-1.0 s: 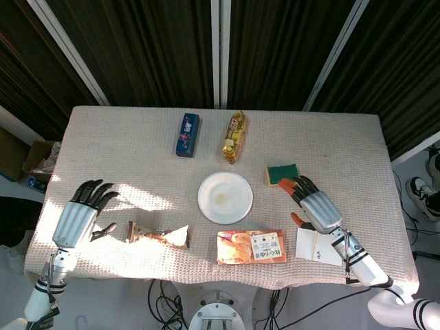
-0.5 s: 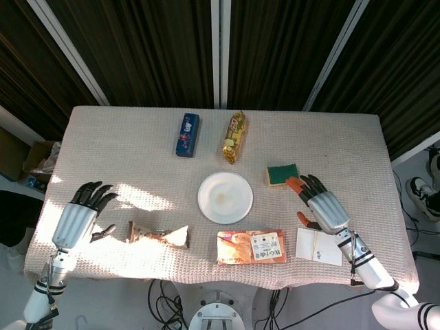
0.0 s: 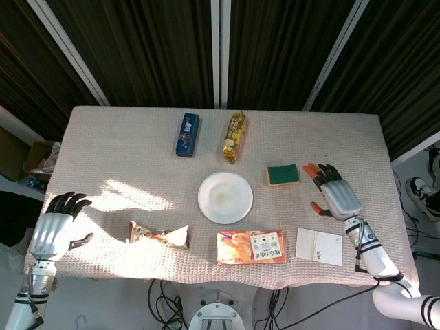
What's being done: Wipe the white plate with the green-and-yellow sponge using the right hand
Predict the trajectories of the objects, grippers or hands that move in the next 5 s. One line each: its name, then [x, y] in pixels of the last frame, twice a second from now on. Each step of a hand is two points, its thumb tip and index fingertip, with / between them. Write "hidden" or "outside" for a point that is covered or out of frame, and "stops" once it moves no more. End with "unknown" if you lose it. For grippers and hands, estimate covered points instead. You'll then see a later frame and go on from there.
green-and-yellow sponge: [283, 175] [283, 175] [283, 175] [282, 175] [274, 175] [249, 184] [232, 184] [232, 175] [233, 175] [231, 174] [218, 186]
white plate: [225, 198] [225, 198] [225, 198] [225, 198] [225, 198] [225, 198] [225, 198] [225, 198] [224, 198] [222, 199] [214, 206]
left robot hand: [93, 234]/[91, 202] [90, 239]/[89, 207] [92, 239]/[91, 207] [92, 239]/[91, 208] [91, 239]/[90, 208] [89, 240]/[88, 208] [86, 242]/[84, 210] [86, 243]/[83, 211] stops
right robot hand: [311, 203]/[303, 166] [286, 184]/[272, 155] [288, 184]/[275, 159] [289, 183]/[277, 162] [282, 182]/[271, 163] [255, 190]/[243, 175] [237, 189]/[223, 178] [239, 181]/[222, 172] [243, 182]/[225, 169] [241, 181]/[223, 167] [227, 192]/[209, 179]

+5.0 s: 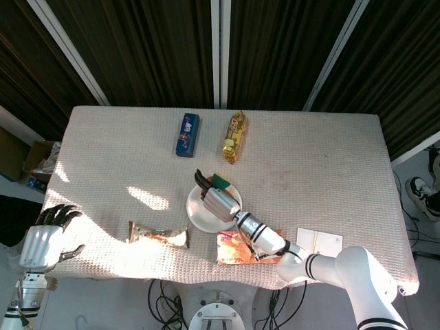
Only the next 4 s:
green-and-yellow sponge: [218, 186] [220, 184] [214, 190] [218, 187] [219, 183] [240, 172] [262, 168] [266, 168] [266, 168]
left robot hand: [85, 245]/[82, 214] [85, 245]/[82, 214] [86, 245]/[84, 213] [86, 245]/[84, 213] [86, 245]/[84, 213] [87, 243]/[85, 212] [89, 241]/[88, 209] [87, 239]/[85, 207] [83, 237]/[81, 206]
right robot hand: [227, 192]/[209, 179] [228, 188]/[211, 175] [224, 196]/[206, 183] [226, 193]/[208, 180] [227, 189]/[210, 176] [245, 178]/[232, 163] [267, 173]/[259, 155] [307, 183]/[303, 156] [355, 204]/[355, 167]

